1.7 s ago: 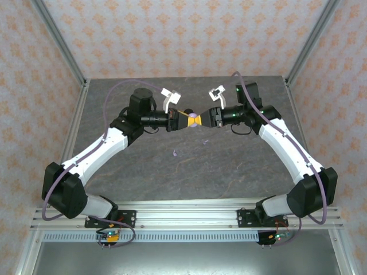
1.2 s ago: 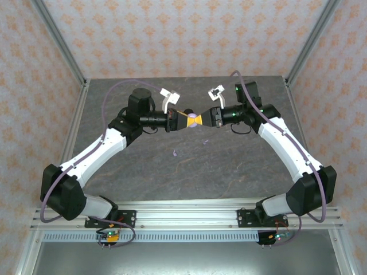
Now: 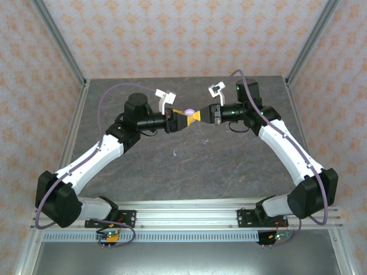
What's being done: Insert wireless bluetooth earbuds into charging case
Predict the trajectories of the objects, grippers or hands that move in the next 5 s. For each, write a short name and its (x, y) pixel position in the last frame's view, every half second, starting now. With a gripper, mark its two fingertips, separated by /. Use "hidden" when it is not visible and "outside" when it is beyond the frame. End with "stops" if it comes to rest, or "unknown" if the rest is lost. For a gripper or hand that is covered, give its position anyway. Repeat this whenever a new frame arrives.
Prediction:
purple charging case: (190, 116) (190, 116) (189, 121) (192, 122) (194, 124) (197, 125) (196, 125) (195, 126) (193, 127) (191, 130) (190, 131)
left gripper: (193, 119)/(189, 115) (193, 119)/(189, 115) (192, 125)/(187, 120) (195, 126)/(189, 121) (197, 128)/(192, 122) (200, 129)/(194, 123) (199, 130)/(193, 124) (198, 131)/(192, 125) (196, 133)/(190, 127) (193, 136)/(188, 129) (192, 137)/(187, 131)
right gripper: (192, 115)/(193, 117) (193, 115)/(193, 117) (200, 117)/(200, 120) (201, 119)/(201, 121) (201, 120)/(201, 122) (201, 121)/(201, 123) (206, 116)/(206, 119) (209, 117)/(209, 120) (208, 130)/(209, 128) (207, 142)/(208, 137) (206, 144)/(206, 139)

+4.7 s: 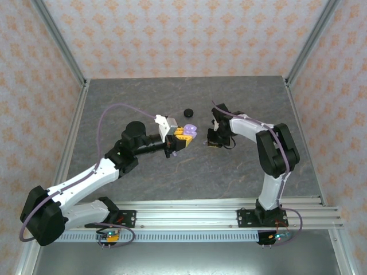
right gripper: (207, 145)/(208, 139) (206, 143)/(206, 139) (204, 141)/(204, 138) (203, 139)/(204, 137) (201, 138)/(205, 137) (202, 138)/(205, 138) (203, 142)/(207, 141) (205, 146)/(208, 145) (205, 141)/(208, 140) (199, 140)/(205, 140) (200, 143)/(206, 143)

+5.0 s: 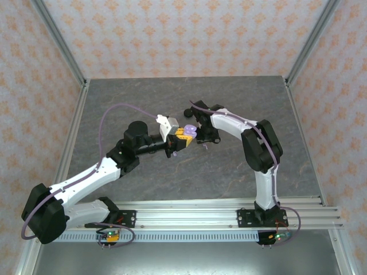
purple charging case: (190, 132) (190, 132) (190, 132) (188, 130) (187, 128) (186, 127) (188, 127) (189, 126) stops
purple earbud: (205, 146) (205, 146) (205, 147) (207, 142) (205, 132) (200, 119) (193, 120) (189, 122) stops
left gripper: (193, 137)/(188, 131) (193, 137)/(188, 131) (193, 137)/(188, 131) (191, 135)/(185, 129) (191, 133)/(184, 128) (190, 131)/(183, 127) (191, 132)/(185, 127) (193, 130)/(186, 126) stops
right gripper: (200, 143)/(206, 143) (202, 145)/(206, 144) (203, 145)/(206, 145) (205, 140)/(208, 140) (204, 129)/(206, 129) (199, 116)/(200, 116) (191, 116)/(193, 117) (188, 118)/(190, 119) stops

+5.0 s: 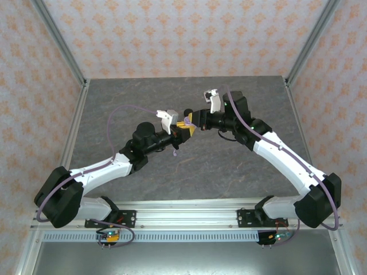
purple charging case: (190, 124) (190, 124) (190, 124) (189, 124) (189, 123) (189, 123) (190, 123) (192, 123) (194, 124) (186, 123) (176, 127)
purple earbud: (190, 123) hidden hidden hidden hidden hidden (194, 123) (194, 122) hidden (190, 123) (180, 127)
left gripper: (194, 128)/(187, 124) (194, 128)/(187, 124) (194, 128)/(187, 124) (193, 127)/(187, 124) (193, 127)/(186, 123) (193, 127)/(186, 123) (194, 126)/(187, 123) (195, 126)/(188, 123) (197, 128)/(191, 124) (190, 127)/(183, 123) (180, 131)/(173, 127)
right gripper: (188, 119)/(190, 120) (188, 121)/(190, 122) (189, 123)/(190, 124) (189, 125)/(190, 126) (189, 126)/(190, 127) (192, 125)/(193, 126) (196, 124)/(197, 125) (194, 124)/(196, 125) (193, 125)/(195, 126) (202, 121)/(204, 123) (198, 134)/(199, 132)

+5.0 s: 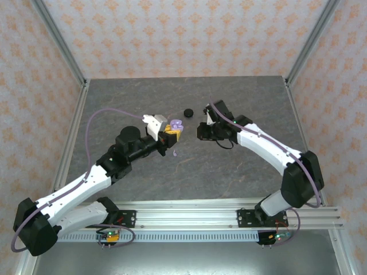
purple charging case: (176, 127) (172, 128) (169, 128) (169, 129) (169, 129) (169, 129) (169, 130) (169, 130) (169, 131) (169, 132) (168, 135)
purple earbud: (180, 127) (176, 129) (173, 129) (173, 129) (173, 129) (173, 130) (173, 130) (173, 131) (173, 131) (173, 133) (172, 135)
purple earbud: (175, 153) (175, 153) (175, 154) (178, 158) (181, 161) (183, 164) (183, 164) (183, 164) (183, 164) (183, 164) (185, 162)
left gripper: (180, 131)/(173, 127) (176, 133)/(169, 128) (174, 134)/(166, 129) (174, 134)/(166, 129) (173, 134)/(166, 129) (173, 134)/(166, 129) (173, 134)/(166, 130) (173, 135)/(166, 130) (173, 135)/(166, 131) (173, 137)/(166, 132) (172, 139)/(165, 134)
right gripper: (198, 134)/(199, 132) (183, 144)/(185, 142) (172, 148)/(176, 147) (175, 149)/(180, 148) (178, 150)/(183, 149) (181, 153)/(185, 151) (179, 159)/(184, 158) (178, 163)/(183, 162) (177, 165)/(183, 163) (179, 166)/(184, 164) (182, 163)/(187, 161)

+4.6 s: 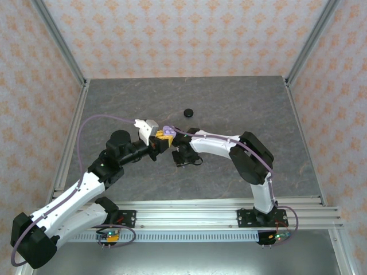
purple earbud: (183, 164) (186, 162) (189, 159) (190, 159) (191, 159) (191, 160) (191, 160) (191, 161) (192, 161) (192, 160) (197, 152)
right gripper: (179, 166)/(184, 164) (183, 162)/(188, 161) (186, 158)/(191, 158) (187, 158)/(191, 158) (187, 158)/(192, 158) (188, 158)/(192, 158) (188, 159)/(192, 158) (188, 160)/(193, 159) (189, 160)/(193, 159) (191, 159)/(194, 158) (195, 150)/(198, 150)

